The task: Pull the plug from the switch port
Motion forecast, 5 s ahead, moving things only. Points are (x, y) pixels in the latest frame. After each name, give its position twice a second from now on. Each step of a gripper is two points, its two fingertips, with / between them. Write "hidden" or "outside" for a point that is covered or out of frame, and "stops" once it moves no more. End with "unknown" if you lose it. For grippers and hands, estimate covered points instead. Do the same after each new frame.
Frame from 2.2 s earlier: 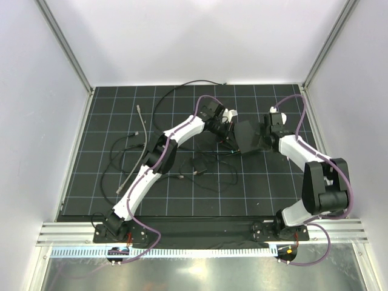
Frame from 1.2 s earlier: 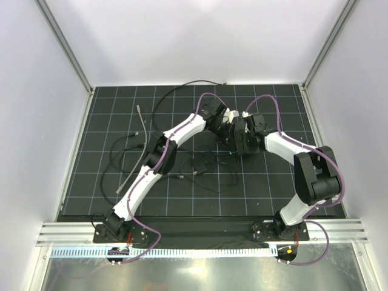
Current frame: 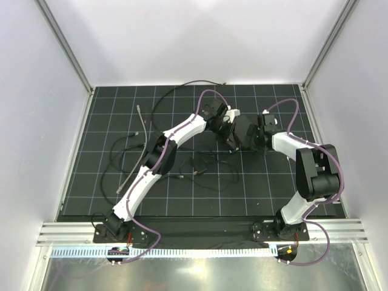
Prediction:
black ethernet cable with teal-banded plugs: (184, 120) (182, 119) (182, 118) (182, 118) (182, 118) (182, 118) (182, 114) (170, 103) (146, 125) (136, 145) (136, 145)
left gripper: (236, 147)/(232, 149) (232, 146)/(228, 147) (206, 126)/(197, 126) (189, 123)/(176, 127) (178, 127)/(164, 136) (173, 132)/(164, 138) (170, 123)/(165, 125) (158, 109)/(153, 110) (134, 122)/(129, 124) (140, 127)/(132, 129) (183, 124)/(174, 125)
right gripper: (252, 126)/(246, 147) (257, 126)/(251, 146) (256, 126)/(249, 146) (255, 125)/(249, 146) (255, 125)/(248, 146) (255, 125)/(248, 146) (255, 125)/(248, 146) (255, 125)/(249, 146) (255, 125)/(249, 146) (257, 124)/(250, 146) (268, 114)/(259, 134)

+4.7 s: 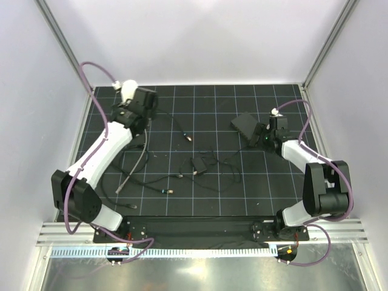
left gripper: (152, 122)/(143, 124) (212, 125)/(203, 125) (231, 130)/(222, 131) (234, 132)/(228, 134) (237, 132)/(231, 135) (239, 130)/(233, 132) (241, 137)/(231, 137) (247, 139)/(235, 146) (248, 141)/(238, 148) (246, 142)/(239, 147) (245, 143)/(239, 147)
right gripper: (258, 124)/(251, 145) (278, 105)/(267, 124) (275, 112)/(261, 130) (275, 110)/(262, 126) (273, 110)/(258, 127) (271, 114)/(256, 130) (271, 115)/(257, 133) (273, 114)/(260, 133) (272, 114)/(262, 134) (270, 116)/(263, 137) (269, 123)/(256, 141)

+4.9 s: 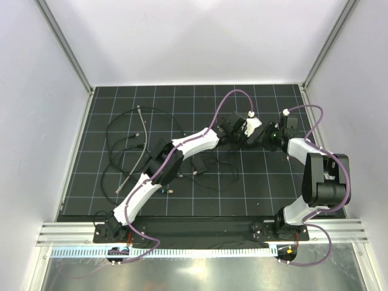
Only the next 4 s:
black network switch: (250, 128) (249, 128) (248, 127) (249, 126) (251, 125) (255, 121) (261, 117) stops
left gripper: (245, 142)/(239, 147) (244, 143)/(239, 147) (242, 143)/(237, 147) (242, 144)/(236, 147) (238, 145)/(233, 147) (225, 145)/(221, 146) (210, 143)/(203, 144) (205, 143)/(195, 143) (195, 157)/(185, 160)
right gripper: (270, 123)/(257, 141) (264, 124)/(251, 142) (258, 124)/(247, 141) (255, 123)/(247, 140) (253, 121)/(247, 138) (256, 118)/(249, 135) (263, 113)/(254, 129) (256, 109)/(248, 126) (259, 136)/(251, 157)

